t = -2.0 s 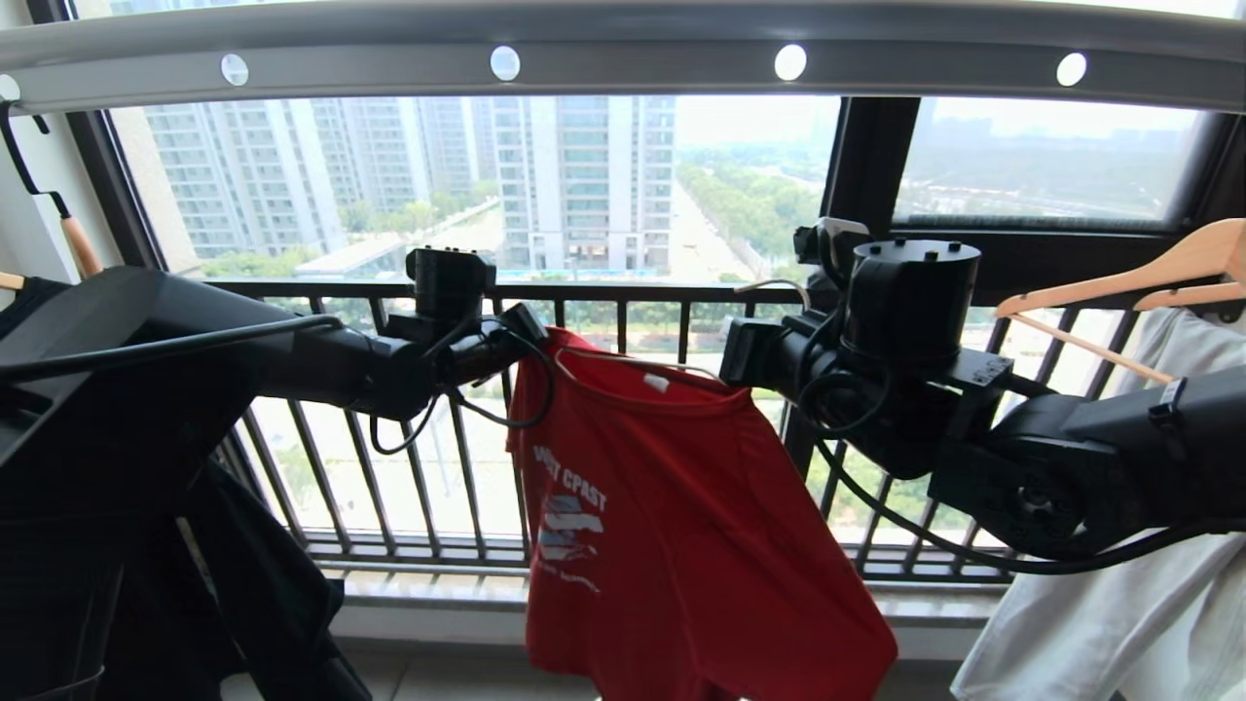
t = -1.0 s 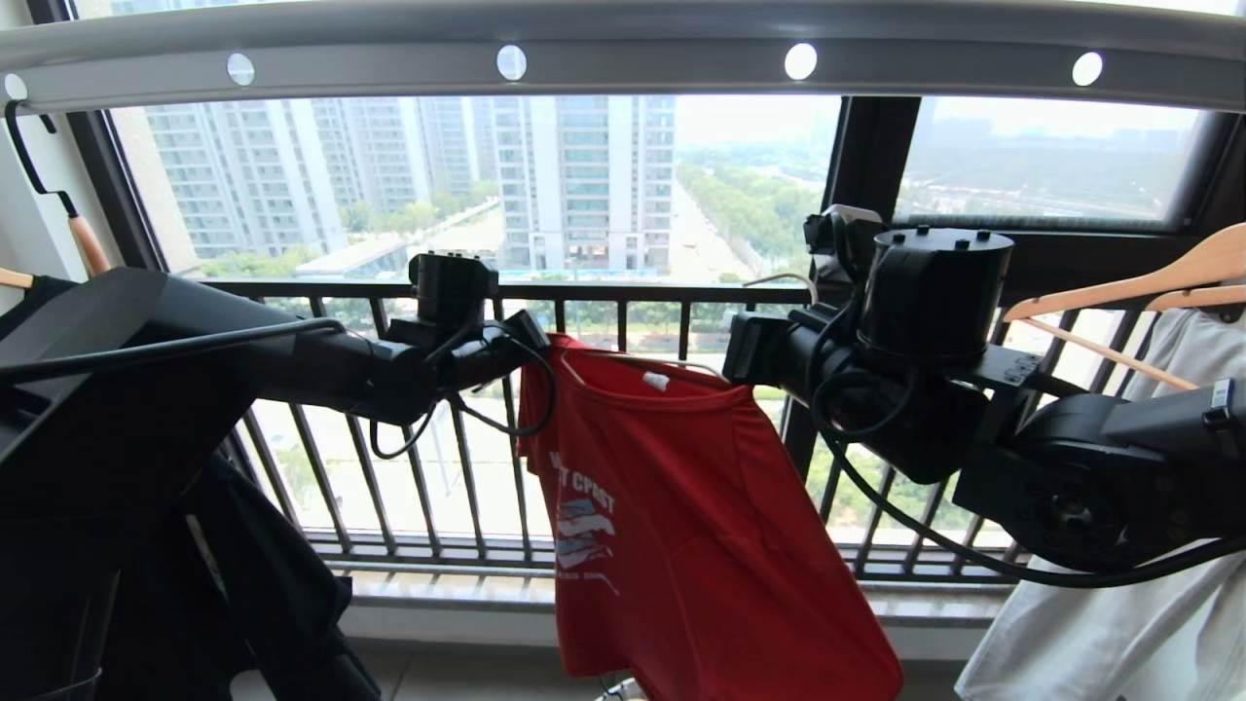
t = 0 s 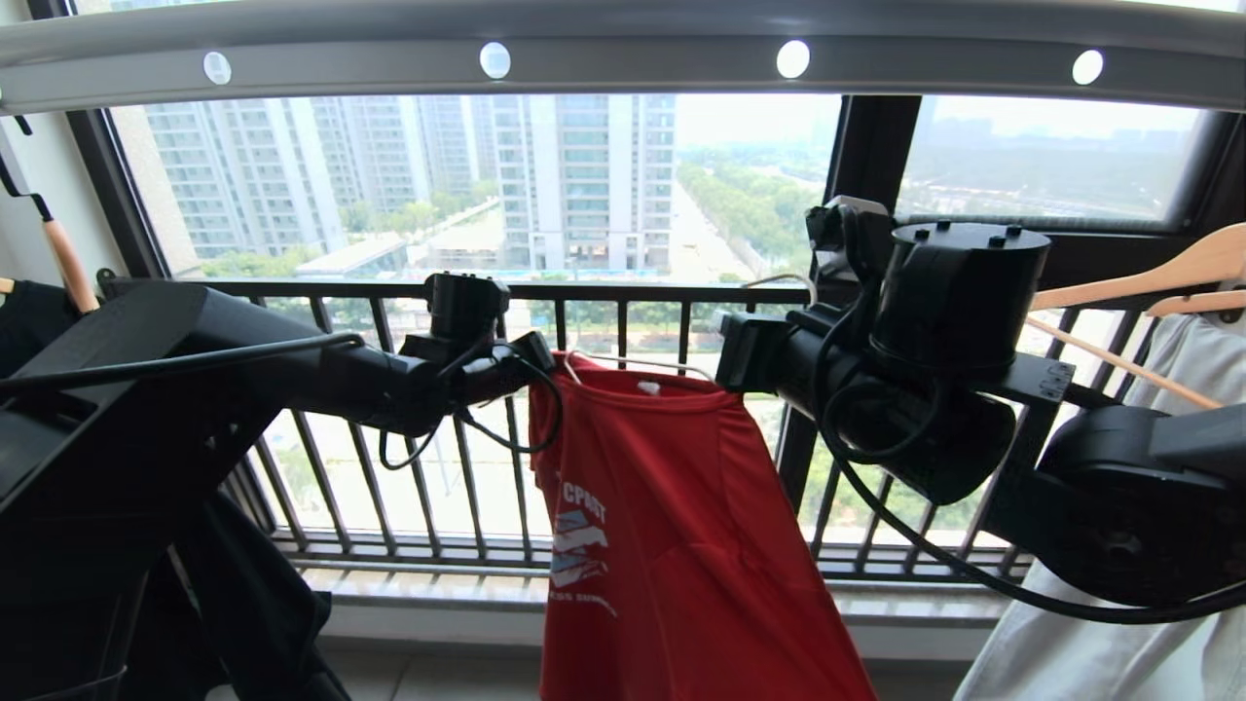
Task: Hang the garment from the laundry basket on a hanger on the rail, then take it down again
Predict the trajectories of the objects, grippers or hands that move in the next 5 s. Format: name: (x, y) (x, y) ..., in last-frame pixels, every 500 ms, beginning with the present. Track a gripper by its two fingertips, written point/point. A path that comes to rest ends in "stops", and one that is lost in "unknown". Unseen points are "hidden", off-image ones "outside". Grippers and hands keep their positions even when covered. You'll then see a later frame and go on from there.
red printed T-shirt: (683, 551) (697, 559) (697, 568) (708, 585) (659, 630) (646, 645) (637, 654) (618, 659) (611, 664) (625, 677) (641, 695)
white wire hanger: (740, 444) (738, 419) (733, 397) (728, 368) (755, 335) (776, 348) (795, 360) (805, 354) stops
robot's left gripper: (540, 361)/(543, 360) (563, 380)/(566, 379) (582, 379)/(585, 378) (614, 415)/(617, 414) (635, 474)/(638, 474) (638, 506)/(642, 506) (629, 498)/(633, 499) (620, 522)/(623, 523) (623, 534)/(626, 535) (611, 537)/(637, 553) (574, 560)/(618, 589)
robot's right gripper: (722, 314)/(736, 315) (728, 291)/(741, 293) (743, 280)/(755, 282) (762, 257)/(774, 260) (794, 232)/(806, 236) (810, 240)/(822, 243) (809, 253)/(821, 256) (823, 244)/(835, 246) stops

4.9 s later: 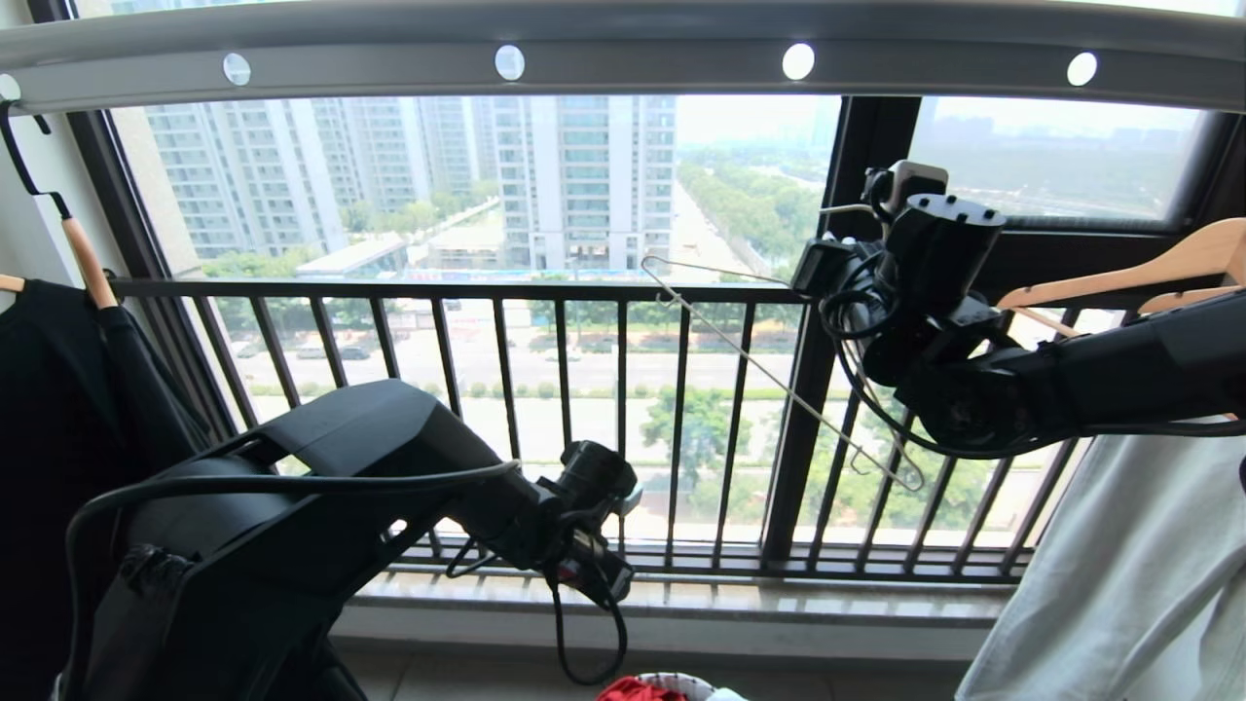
white wire hanger: (810, 349) (808, 372) (858, 386) (1003, 360) (1065, 311) (1098, 273) (1083, 266) (1067, 270) (1058, 278) (1048, 286) (1042, 292)
robot's left gripper: (586, 557)/(631, 588) (559, 556)/(563, 557) (530, 489)/(534, 490) (483, 460)/(486, 462) (461, 427)/(465, 429) stops
robot's right gripper: (831, 238)/(843, 240) (818, 266)/(830, 268) (858, 272)/(872, 274) (986, 226)/(1004, 227) (1137, 156)/(1160, 159) (1162, 117)/(1185, 119) (1113, 128)/(1134, 129) (1096, 130)/(1117, 130) (1074, 123)/(1094, 122) (1055, 132)/(1075, 132) (1037, 166)/(1056, 166)

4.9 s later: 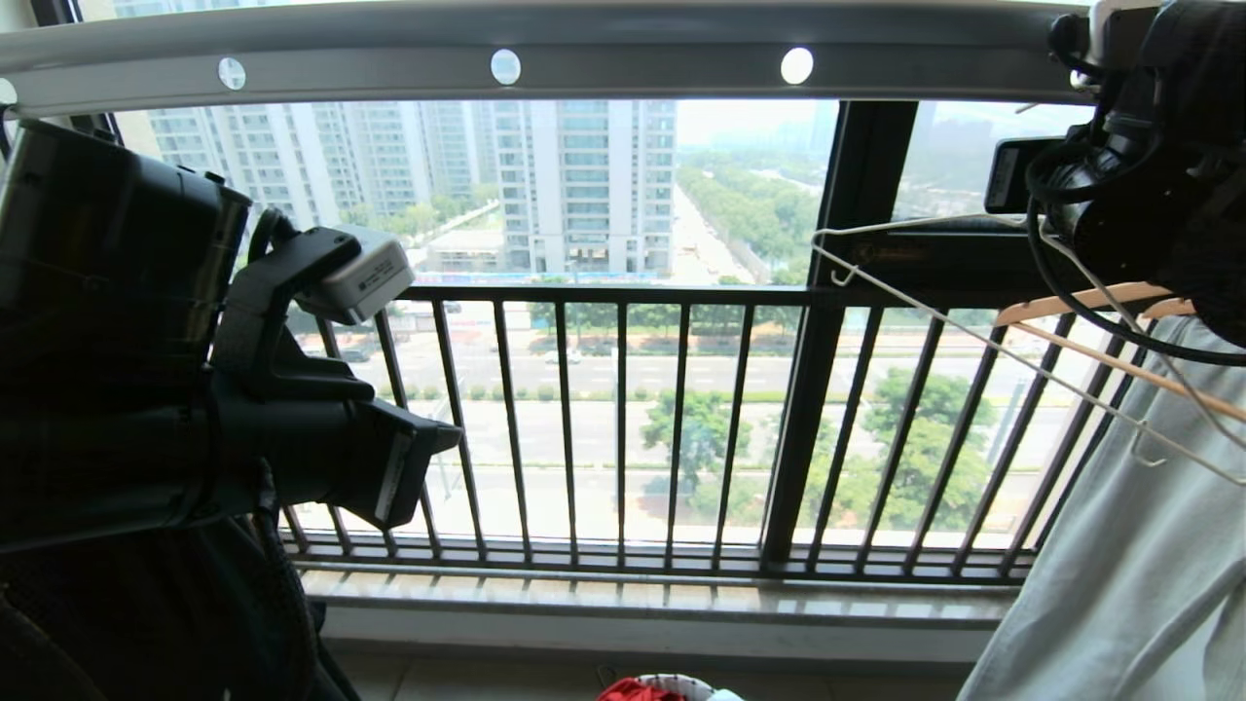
robot's left gripper: (455, 427)/(459, 428) (454, 426)/(458, 427) (459, 430)/(462, 431) (460, 437)/(463, 439) (280, 450)/(285, 452) outside outside outside stops
robot's right gripper: (1040, 159)/(1060, 159) (1021, 175)/(1069, 173) (1061, 159)/(1186, 155) outside outside outside outside outside outside stops

